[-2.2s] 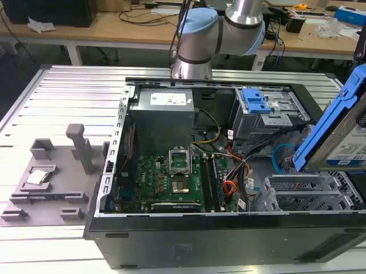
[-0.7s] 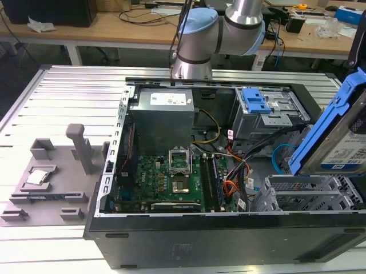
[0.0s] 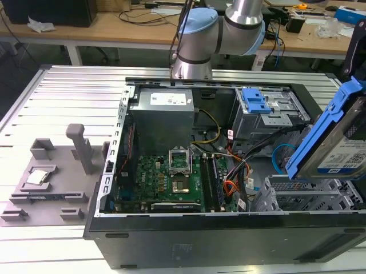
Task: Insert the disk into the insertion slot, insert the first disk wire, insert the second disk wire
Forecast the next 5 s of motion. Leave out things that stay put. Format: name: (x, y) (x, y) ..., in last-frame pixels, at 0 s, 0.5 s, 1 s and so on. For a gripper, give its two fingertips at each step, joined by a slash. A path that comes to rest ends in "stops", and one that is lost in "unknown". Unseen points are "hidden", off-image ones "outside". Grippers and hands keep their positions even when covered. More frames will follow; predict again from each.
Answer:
hard disk in blue caddy: (357, 135) (352, 140) (347, 145) (342, 150) (338, 151) (334, 154) (333, 154) (332, 152) (330, 154) (328, 156) (324, 161)
gripper: (340, 121)/(352, 137) (336, 126)/(348, 141) (332, 131)/(343, 147) (326, 136)/(336, 151) (322, 138)/(332, 153) (319, 141)/(328, 156) (317, 144)/(326, 159) (317, 141)/(326, 156) (316, 142)/(325, 157) (313, 146)/(321, 161) (309, 151)/(317, 165)

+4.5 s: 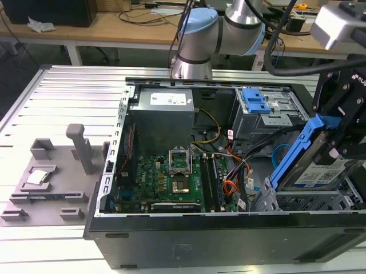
hard disk in blue caddy: (328, 156) (324, 161) (321, 165) (317, 169) (310, 177) (302, 186) (295, 195) (290, 200) stops
gripper: (313, 146)/(321, 161) (309, 151)/(317, 165) (306, 155)/(313, 169) (303, 159)/(310, 173) (302, 160)/(310, 174) (302, 158)/(311, 176) (302, 160)/(310, 174) (306, 167)/(306, 167) (306, 167)/(306, 167) (306, 167)/(306, 167) (309, 167)/(309, 167)

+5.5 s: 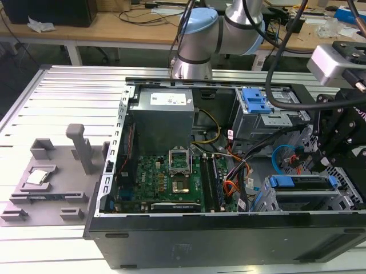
gripper: (314, 166)/(314, 167) (320, 166)/(320, 166) (326, 166)/(327, 166) (326, 162)/(326, 162) (320, 153)/(320, 153) (318, 153)/(318, 154) (316, 150)/(320, 156) (311, 146)/(318, 158) (306, 150)/(313, 162) (308, 157)/(315, 169) (313, 163)/(321, 176)

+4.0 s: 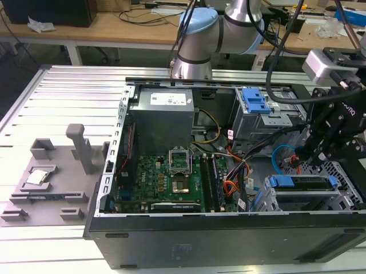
red-orange power cable with black connector: (299, 160) (299, 163) (300, 165) (300, 167) (301, 169) (302, 169) (303, 170) stops
gripper: (306, 150)/(313, 162) (308, 157)/(315, 169) (313, 163)/(321, 176) (313, 163)/(321, 176) (316, 167)/(318, 171) (319, 168)/(321, 172) (318, 170)/(320, 174) stops

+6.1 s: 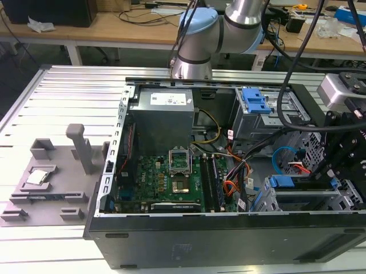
gripper: (319, 172)/(321, 177) (319, 172)/(321, 176) (319, 172)/(321, 176) (319, 172)/(321, 176) (318, 173)/(320, 177) (318, 173)/(320, 177) (317, 172)/(321, 179) (319, 169)/(323, 177) (323, 165)/(327, 173) (325, 162)/(329, 170) (328, 164)/(328, 164)

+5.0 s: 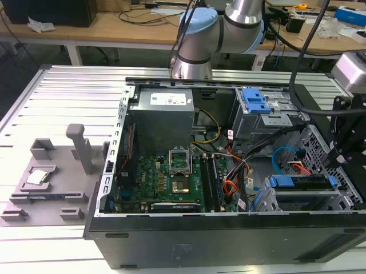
gripper: (328, 164)/(328, 164) (331, 160)/(331, 160) (326, 160)/(326, 160) (321, 160)/(322, 160) (321, 160)/(322, 160) (321, 160)/(321, 160) (320, 159)/(322, 162) (318, 154)/(325, 167) (317, 152)/(326, 169) (318, 152)/(327, 168) (322, 146)/(332, 163)

